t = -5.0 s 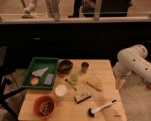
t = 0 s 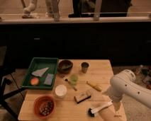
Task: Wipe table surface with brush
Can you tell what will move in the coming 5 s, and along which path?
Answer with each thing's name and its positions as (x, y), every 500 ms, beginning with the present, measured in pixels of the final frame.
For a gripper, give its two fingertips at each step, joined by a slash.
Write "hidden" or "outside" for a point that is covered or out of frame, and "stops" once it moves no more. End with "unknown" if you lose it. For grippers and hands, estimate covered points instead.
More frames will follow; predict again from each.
robot's right gripper: (116, 110)/(102, 94) (113, 114)/(100, 99) (112, 116)/(99, 101) (112, 117)/(98, 103) (112, 118)/(99, 104) (112, 118)/(100, 106) (110, 116)/(102, 108) (110, 116)/(103, 108) (106, 112)/(105, 111) (105, 111)/(104, 110) (103, 110)/(102, 109)

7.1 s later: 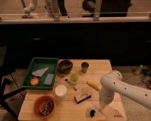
white dish brush with black bristles: (102, 106) (101, 105) (101, 103) (101, 101) (102, 101) (107, 102) (107, 98) (103, 100) (105, 104) (112, 101) (111, 98)
robot's right gripper: (102, 106)/(101, 105) (102, 105)/(101, 104) (102, 103)/(101, 102) (103, 101)/(102, 100) (104, 102)/(103, 101) (109, 102)/(108, 101) (109, 97)/(109, 96) (104, 101)/(103, 100) (106, 105)/(105, 104) (113, 103)/(112, 103) (112, 100)/(111, 99)

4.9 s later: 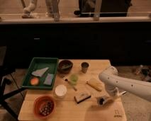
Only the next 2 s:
white dish brush with black bristles: (113, 97) (105, 99) (101, 105) (107, 106) (110, 104)
robot's right gripper: (113, 100)/(112, 99) (106, 101)/(105, 101) (102, 107)/(101, 107) (107, 109)/(106, 108) (112, 107)/(111, 106)

